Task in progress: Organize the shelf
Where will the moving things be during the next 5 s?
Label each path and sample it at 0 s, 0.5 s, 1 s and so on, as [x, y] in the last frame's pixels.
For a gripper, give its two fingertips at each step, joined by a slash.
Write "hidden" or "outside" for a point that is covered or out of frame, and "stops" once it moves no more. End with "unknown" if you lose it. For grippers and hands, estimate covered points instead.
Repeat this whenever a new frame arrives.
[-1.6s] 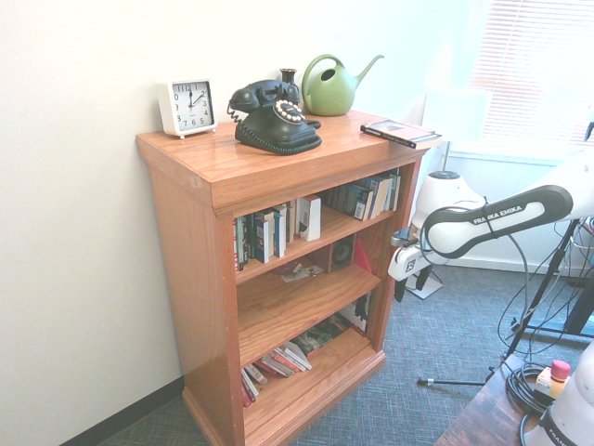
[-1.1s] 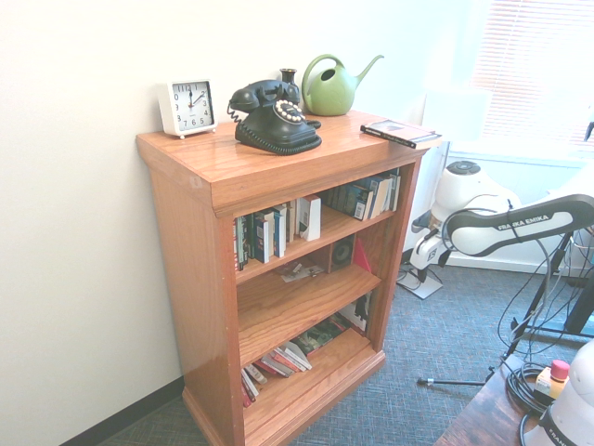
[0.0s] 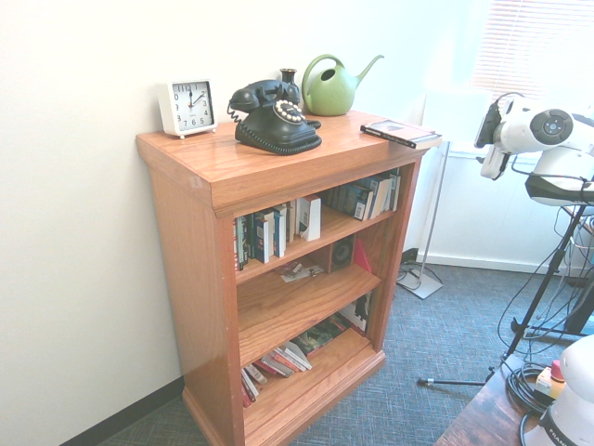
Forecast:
black paperback book: [401, 134] [401, 134] [401, 134] [401, 134] [401, 134] [401, 133] [402, 132] [402, 131] [416, 130] [432, 131] [447, 134]
robot gripper: [477, 159]/[488, 130] [454, 159]/[462, 129] [432, 160]/[436, 128] [414, 153]/[417, 123] [406, 148]/[408, 120] [407, 144]/[409, 122] [410, 141]/[412, 125] [412, 137]/[414, 129] [427, 138]/[429, 130] [442, 140]/[446, 133] [458, 142]/[461, 135]

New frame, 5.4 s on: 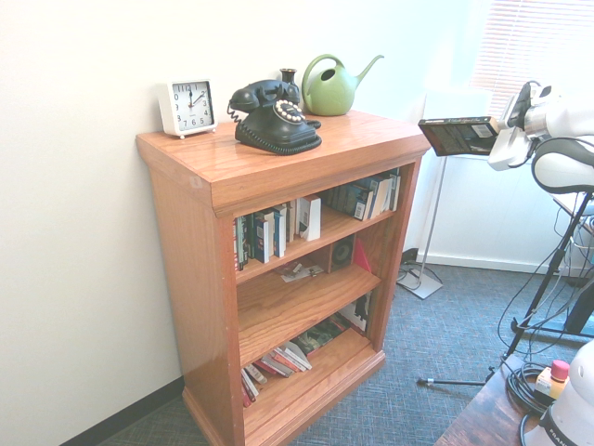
black paperback book: [459, 136] [459, 136] [455, 147] [432, 172] [410, 195] [396, 209] [380, 219] [372, 219] [354, 216] [345, 214] [337, 213]
robot gripper: [470, 144]/[473, 138] [469, 144]/[472, 138] [460, 156]/[465, 151] [435, 180]/[440, 176] [412, 203]/[417, 198] [398, 216]/[402, 212] [381, 228]/[386, 223] [371, 227]/[377, 223] [351, 224]/[356, 221] [340, 222]/[346, 218] [330, 219]/[336, 216]

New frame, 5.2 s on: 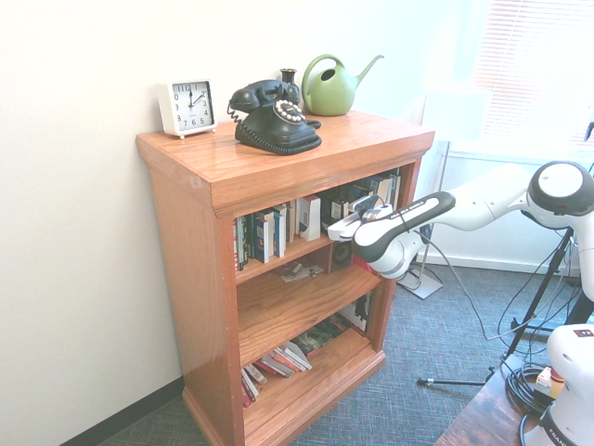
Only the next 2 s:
robot gripper: [326, 218]/[332, 215] [322, 218]/[336, 212] [320, 221]/[341, 210] [323, 229]/[348, 216] [328, 236]/[352, 223]

